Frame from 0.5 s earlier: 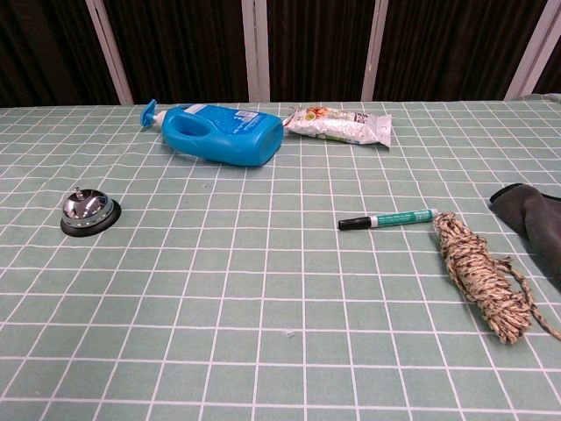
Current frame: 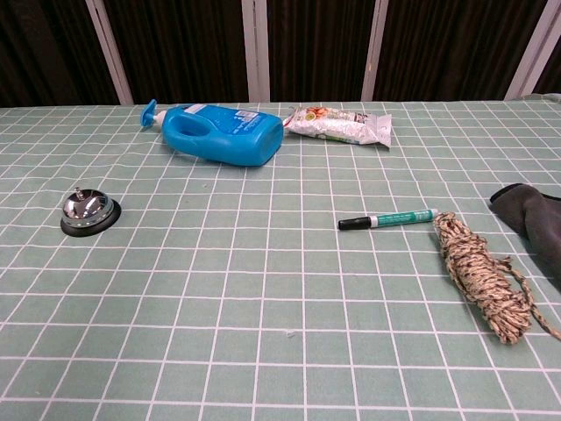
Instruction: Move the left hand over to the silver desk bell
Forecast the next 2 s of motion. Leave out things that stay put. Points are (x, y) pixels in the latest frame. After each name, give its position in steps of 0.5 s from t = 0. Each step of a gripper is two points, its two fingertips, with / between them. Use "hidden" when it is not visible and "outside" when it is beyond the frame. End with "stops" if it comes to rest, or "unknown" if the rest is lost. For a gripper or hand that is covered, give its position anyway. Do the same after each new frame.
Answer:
orange-tipped robot gripper: outside (27, 122)/(0, 175) (89, 167)/(39, 212) (85, 188)/(36, 238) (90, 160)/(48, 207)

